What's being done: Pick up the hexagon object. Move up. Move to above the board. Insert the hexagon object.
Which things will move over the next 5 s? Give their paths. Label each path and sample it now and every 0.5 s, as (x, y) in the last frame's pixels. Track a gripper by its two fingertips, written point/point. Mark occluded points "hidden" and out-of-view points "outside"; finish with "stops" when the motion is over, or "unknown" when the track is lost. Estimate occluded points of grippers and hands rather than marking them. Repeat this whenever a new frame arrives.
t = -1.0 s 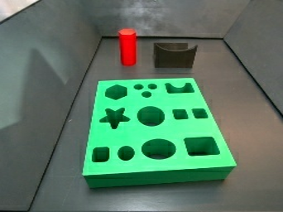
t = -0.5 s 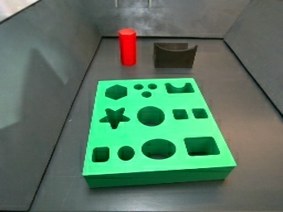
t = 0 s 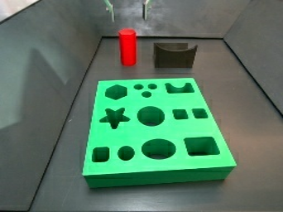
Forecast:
red hexagonal prism: (128, 47) (128, 47) (127, 47) (127, 47) (127, 45) (126, 38) (126, 24) (126, 8) (126, 1) hidden hidden
gripper: (144, 20)/(117, 22) (141, 33)/(116, 37) (140, 45)/(116, 51) (134, 46)/(123, 49) (133, 46)/(123, 49) (133, 37)/(122, 40) (133, 24)/(121, 27) (134, 2)/(120, 4) outside outside outside

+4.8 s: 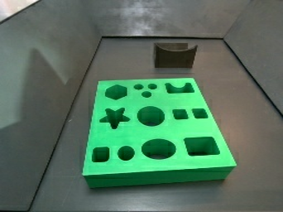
red hexagonal prism: hidden hidden (132, 2) (125, 11) (121, 30) (119, 49) (115, 60) (113, 68) (113, 71) stops
gripper: outside outside outside outside (135, 30)/(112, 31) (132, 52)/(112, 53) (127, 60)/(108, 60) (124, 69)/(106, 69) (125, 72)/(106, 72) stops

